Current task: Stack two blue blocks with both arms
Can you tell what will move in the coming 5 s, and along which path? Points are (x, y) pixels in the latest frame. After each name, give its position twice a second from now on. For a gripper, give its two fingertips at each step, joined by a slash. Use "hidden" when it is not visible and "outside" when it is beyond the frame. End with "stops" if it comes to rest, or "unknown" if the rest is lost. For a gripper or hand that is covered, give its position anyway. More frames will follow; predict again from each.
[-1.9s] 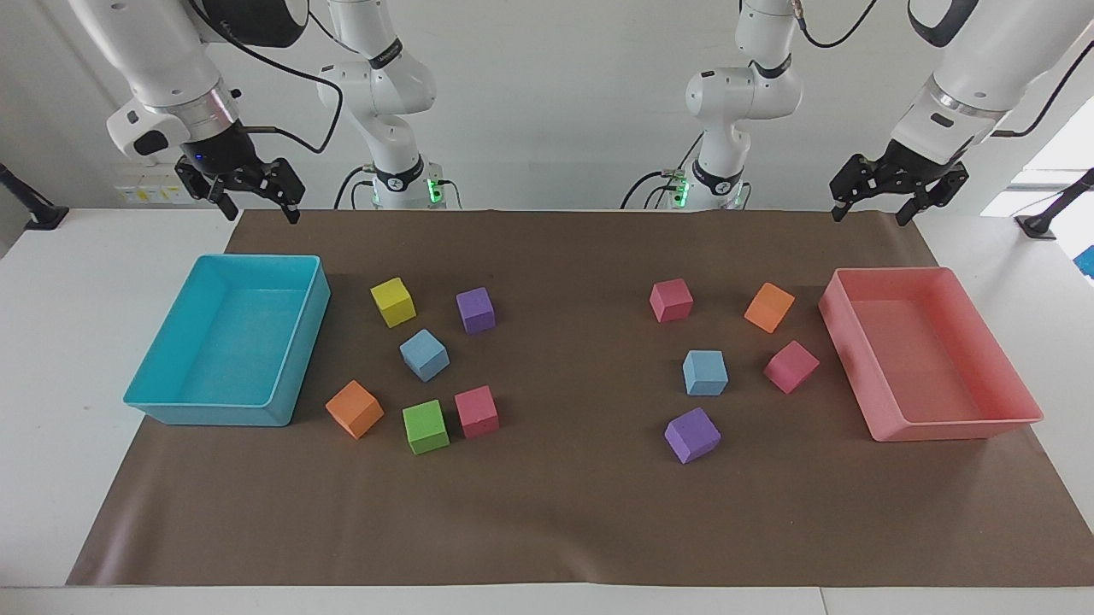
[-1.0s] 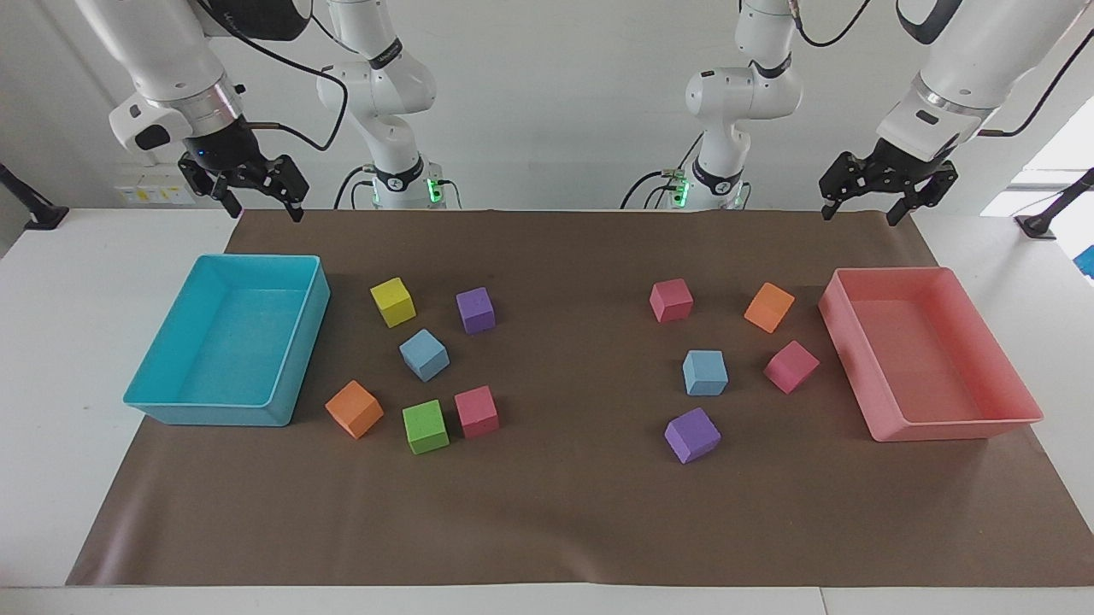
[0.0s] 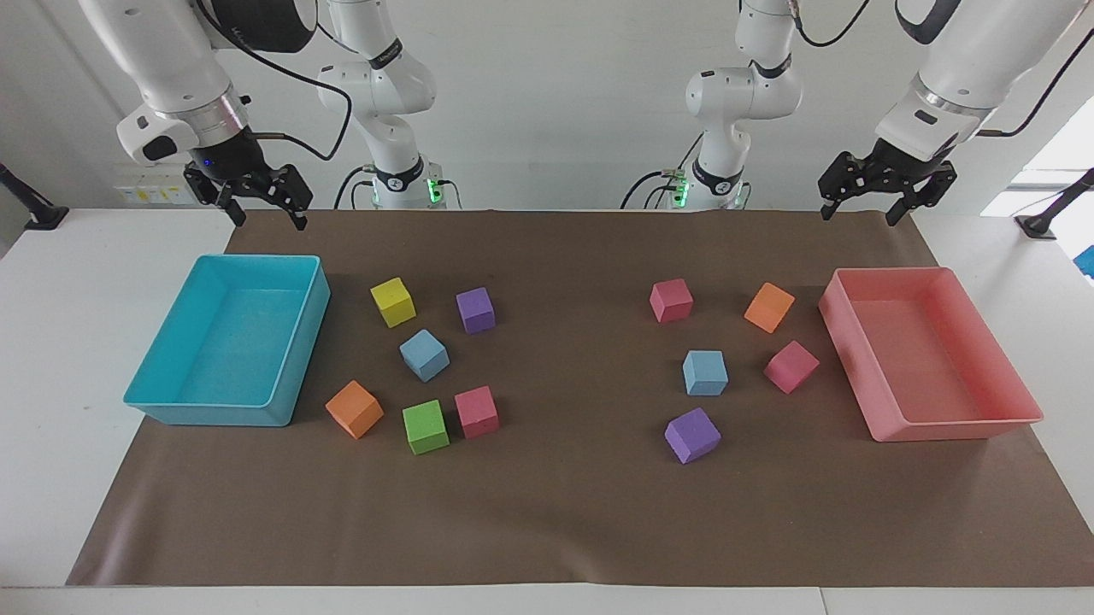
blue block: (424, 355) (424, 355) (424, 355) (424, 355) (424, 355) (424, 355) (425, 355) (434, 351) (433, 349) (466, 346) (527, 345)
robot's right gripper: (243, 222)/(299, 226) (249, 223)/(306, 226) (252, 225)/(309, 228) (295, 259)/(355, 247) (341, 313)/(387, 284) (387, 350)/(424, 318) (405, 355)/(439, 325) (416, 356)/(438, 337) (416, 346)/(441, 334) (443, 339)/(469, 331) (526, 336)/(551, 332)

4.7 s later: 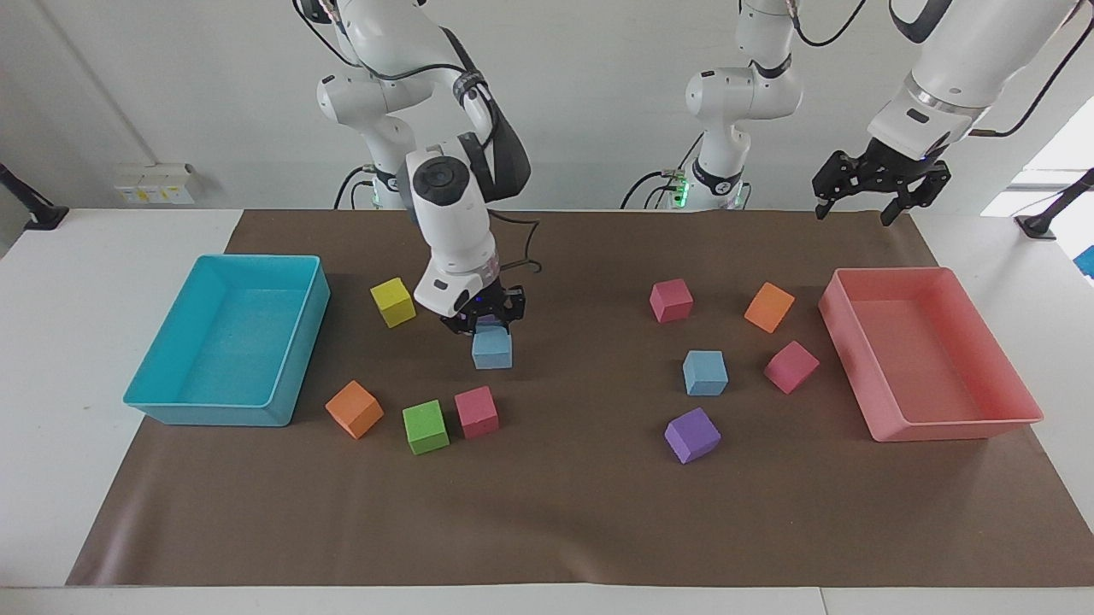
blue block: (492, 345) (555, 345) (572, 347) stops
robot's left gripper: (823, 216)/(884, 221) (823, 216)/(884, 221) (823, 216)/(884, 221) (823, 216)/(884, 221) (823, 216)/(885, 222) (829, 226)/(893, 231) (820, 264)/(884, 270) (770, 319)/(830, 328) (714, 356)/(767, 365) (692, 361)/(741, 370) (687, 368)/(734, 376)
robot's right gripper: (479, 339)/(506, 333) (543, 338)/(568, 335) (560, 340)/(586, 337) (564, 342)/(588, 338) (563, 345)/(588, 341) (557, 344)/(593, 338) (545, 332)/(592, 324) (508, 333)/(557, 317) (487, 346)/(527, 325) (523, 334)/(529, 330) (527, 342)/(528, 342)

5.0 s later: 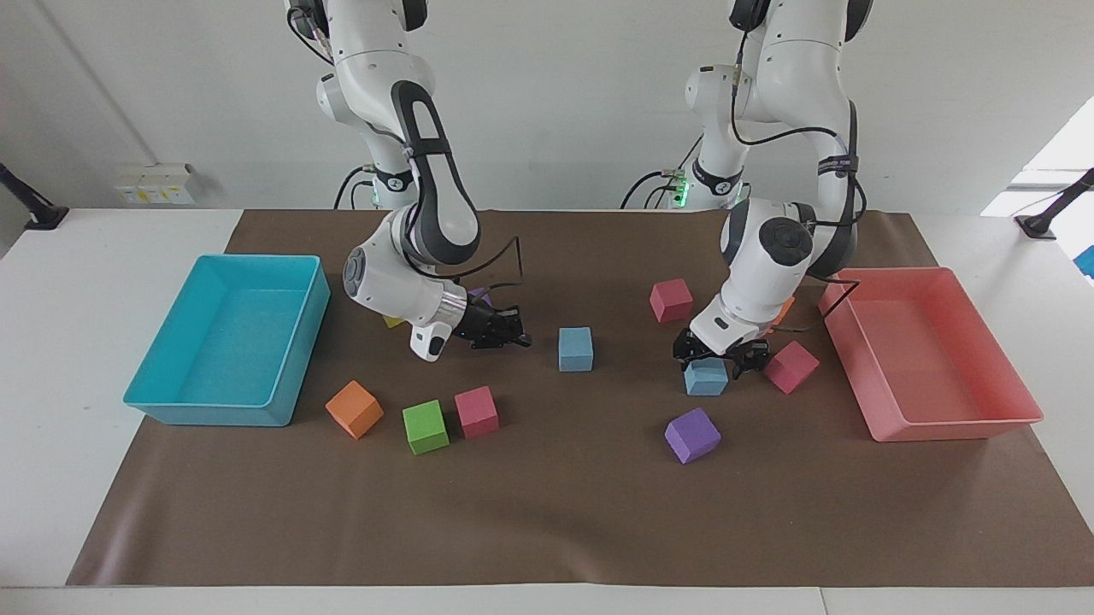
blue block: (704, 372) (704, 372) (704, 372) (702, 371) (701, 367) (688, 357) (640, 339) (590, 331) (579, 331) stops
robot's left gripper: (686, 369)/(733, 377) (677, 372)/(723, 379) (678, 372)/(722, 376) (684, 374)/(713, 377) (681, 374)/(709, 375) (680, 352)/(710, 353) (619, 340)/(650, 343) (570, 328)/(601, 333) (563, 330)/(592, 336) stops

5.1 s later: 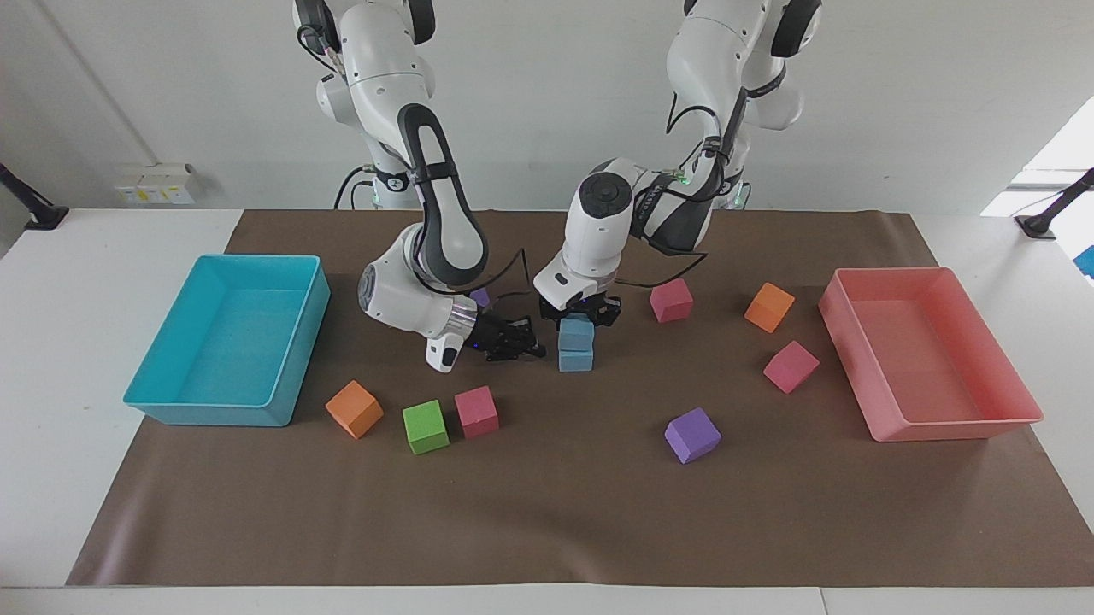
robot's left gripper: (560, 328)/(588, 332) (561, 329)/(589, 332) (564, 331)/(592, 334) (563, 332)/(591, 335) (559, 330)/(597, 335) (555, 329)/(601, 334) (554, 330)/(600, 335) (610, 298)/(664, 302) (773, 256)/(833, 258) (835, 222)/(897, 226) (826, 214)/(888, 219)
robot's right gripper: (543, 354)/(543, 354) (543, 354)/(543, 354) (543, 354)/(543, 354) (543, 354)/(543, 354) (543, 354)/(543, 354) (543, 354)/(543, 354) (543, 354)/(543, 354) (535, 353)/(536, 353) (508, 359)/(527, 345) (457, 359)/(498, 333) (378, 354)/(425, 330)

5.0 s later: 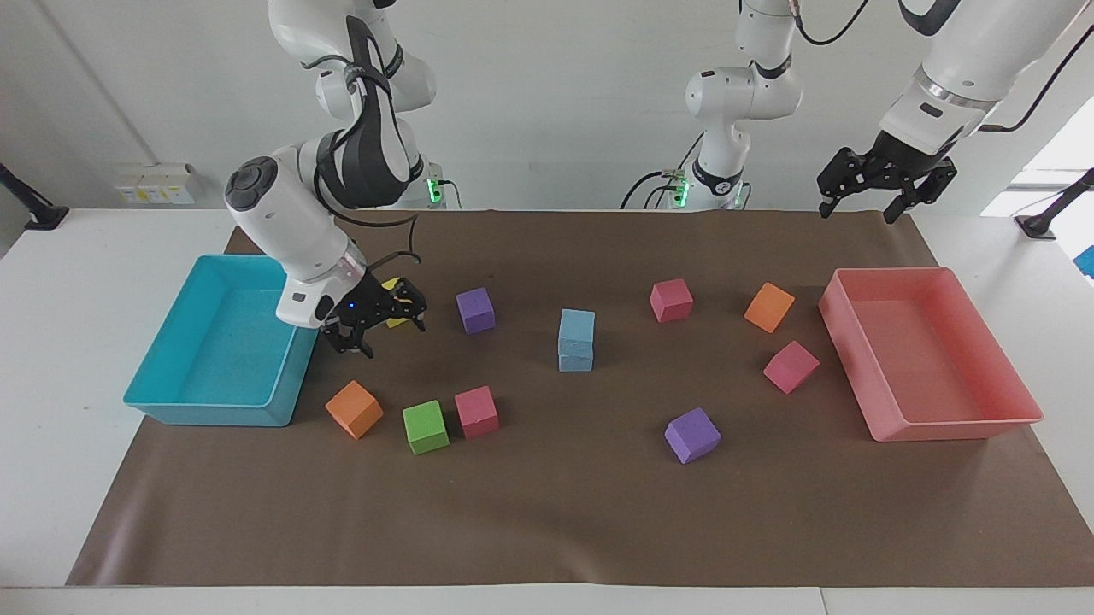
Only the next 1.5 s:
robot's right gripper: (371, 354)/(419, 330) (327, 344)/(382, 333) (271, 306)/(325, 307) (229, 257)/(285, 261)

